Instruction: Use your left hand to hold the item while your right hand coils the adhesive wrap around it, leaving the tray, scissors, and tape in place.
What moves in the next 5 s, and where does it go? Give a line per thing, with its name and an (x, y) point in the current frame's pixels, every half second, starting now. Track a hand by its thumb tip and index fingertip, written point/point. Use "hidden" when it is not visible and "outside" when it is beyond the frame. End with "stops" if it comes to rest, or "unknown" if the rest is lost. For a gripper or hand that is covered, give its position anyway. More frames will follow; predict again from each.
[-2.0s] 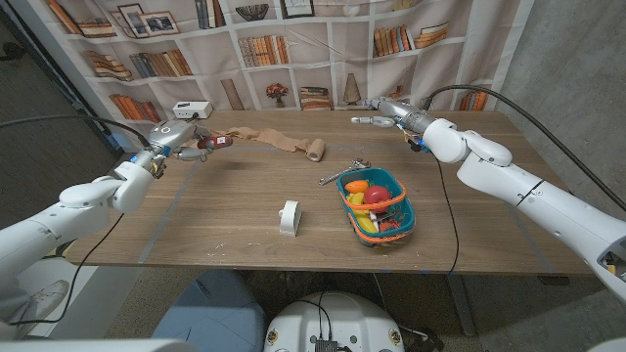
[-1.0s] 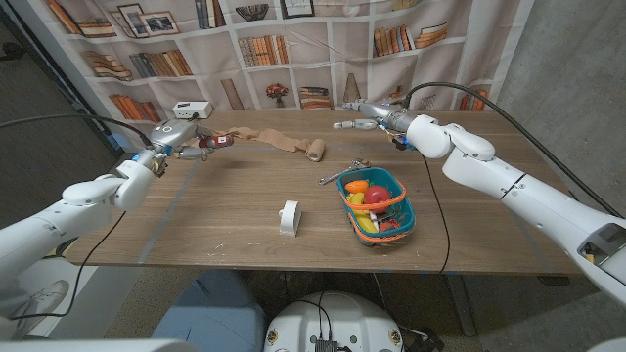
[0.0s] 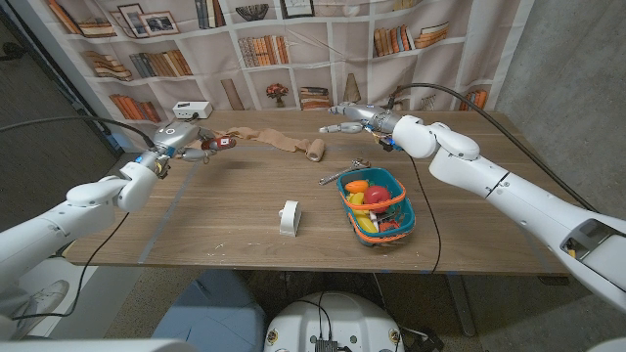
right robot hand: (319, 130)/(329, 110) (315, 130)/(326, 108) (312, 131)/(323, 107) (309, 133)/(319, 106) (306, 134)/(316, 106) (303, 135)/(314, 106) (300, 135)/(312, 107) (299, 135)/(309, 107) (298, 135)/(308, 107) (298, 138)/(305, 109) (294, 143)/(304, 114)

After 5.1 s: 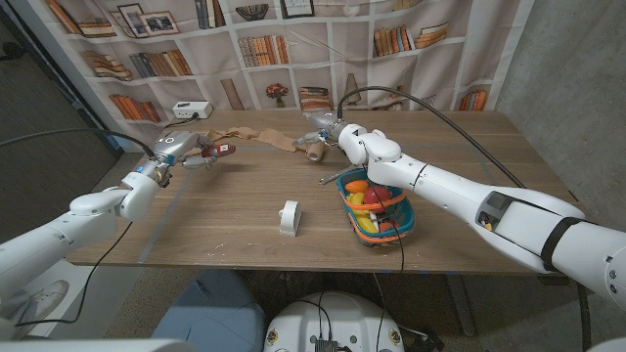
right robot hand: (293, 144)/(303, 114) (296, 146)/(304, 119) (299, 149)/(304, 124) (300, 151)/(304, 125) (301, 153)/(305, 127) (304, 155)/(307, 128) (307, 158)/(309, 130) (309, 159)/(311, 132) stops

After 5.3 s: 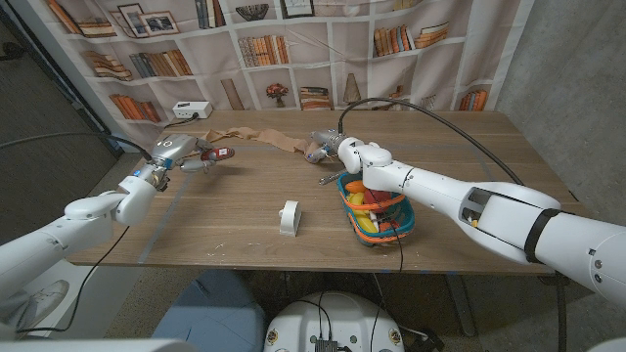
small red bottle with white label: (217, 154) (218, 152) (218, 150) (219, 148) (218, 143) (216, 139) (219, 135) (224, 132) (231, 127) (239, 123) (246, 121)
left robot hand: (214, 162)/(212, 148) (215, 160)/(213, 145) (215, 158)/(213, 143) (215, 155)/(213, 141) (214, 152)/(212, 137) (213, 148)/(210, 132) (216, 144)/(213, 128) (220, 141)/(218, 125) (226, 136)/(225, 120) (235, 132)/(234, 117) (243, 129)/(242, 114)
right robot hand: (307, 157)/(312, 136) (307, 150)/(313, 128) (307, 142)/(314, 120) (307, 135)/(315, 111) (308, 131)/(316, 107) (310, 128)/(319, 102) (312, 125)/(320, 99) (314, 123)/(321, 96) (319, 122)/(326, 95) (324, 123)/(331, 95) (325, 123)/(332, 95)

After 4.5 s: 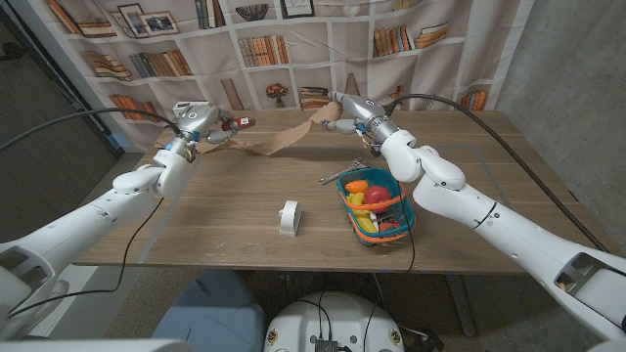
small red bottle with white label: (239, 123) (246, 121) (257, 120) (268, 119) (278, 121) (288, 123) (297, 126) (305, 129) (309, 131) stops
tan adhesive bandage wrap: (275, 140) (276, 141) (277, 141) (277, 141) (279, 142) (281, 143) (284, 141) (286, 139) (289, 136) (293, 132) (297, 126)
left robot hand: (235, 132)/(234, 117) (243, 129)/(242, 114) (253, 127)/(252, 113) (264, 126)/(263, 113) (274, 128)/(274, 114) (284, 130)/(283, 116) (292, 133)/(292, 119) (299, 136)/(299, 121) (303, 137)/(303, 123) stops
right robot hand: (324, 123)/(331, 95) (325, 123)/(332, 95) (324, 122)/(331, 94) (323, 121)/(328, 92) (323, 121)/(327, 91) (322, 122)/(326, 90) (322, 119)/(326, 87) (321, 116)/(325, 84) (320, 111)/(324, 77) (321, 103)/(326, 67) (325, 92)/(331, 56)

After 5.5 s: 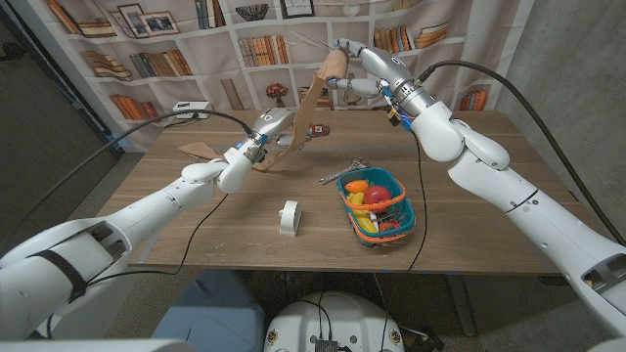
small red bottle with white label: (315, 130) (314, 129) (314, 130) (314, 127) (313, 123) (312, 119) (309, 115) (306, 111) (301, 106) (296, 102) (289, 96)
tan adhesive bandage wrap: (300, 121) (302, 119) (305, 116) (306, 114) (306, 111) (306, 109) (306, 107) (306, 105) stops
left robot hand: (310, 139)/(306, 122) (310, 138)/(305, 121) (307, 139)/(305, 122) (305, 138)/(304, 120) (303, 136)/(304, 116) (301, 133)/(303, 112) (299, 130)/(300, 108) (296, 126)/(297, 103) (291, 123)/(292, 99) (285, 120)/(288, 95) (279, 115)/(282, 91)
right robot hand: (329, 81)/(336, 44) (328, 78)/(335, 42) (328, 72)/(335, 38) (333, 71)/(340, 39) (340, 73)/(348, 43) (346, 76)/(355, 48) (351, 82)/(359, 56) (355, 88)/(363, 64) (357, 95)/(367, 71) (358, 101)/(370, 78) (358, 107)/(370, 85)

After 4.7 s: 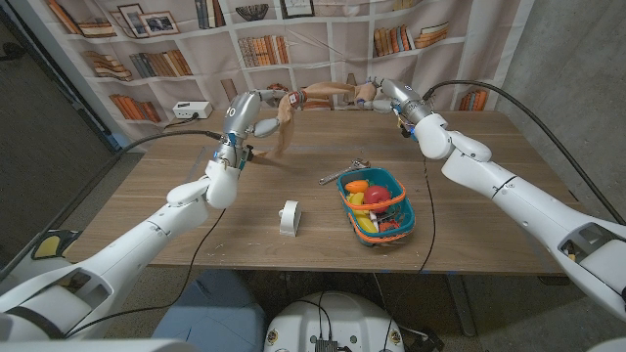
small red bottle with white label: (293, 100) (287, 93) (280, 86) (276, 80) (275, 75) (277, 74) (286, 77) (296, 84) (301, 90) hidden hidden
tan adhesive bandage wrap: (304, 104) (302, 103) (299, 103) (298, 102) (298, 102) (297, 102) (299, 107) (303, 112) (303, 115) stops
left robot hand: (283, 118)/(286, 94) (276, 113)/(279, 89) (270, 107)/(272, 83) (268, 101)/(268, 78) (268, 96)/(267, 74) (270, 94)/(269, 72) (279, 95)/(278, 73) (288, 99)/(287, 78) (292, 103)/(291, 83) (298, 107)/(298, 87) (305, 112)/(307, 92)
right robot hand: (359, 104)/(371, 81) (358, 109)/(370, 87) (357, 114)/(369, 93) (358, 120)/(369, 98) (357, 124)/(365, 101) (351, 126)/(357, 102) (344, 128)/(348, 101) (339, 128)/(344, 99) (337, 126)/(341, 96) (332, 122)/(335, 91) (326, 117)/(329, 83)

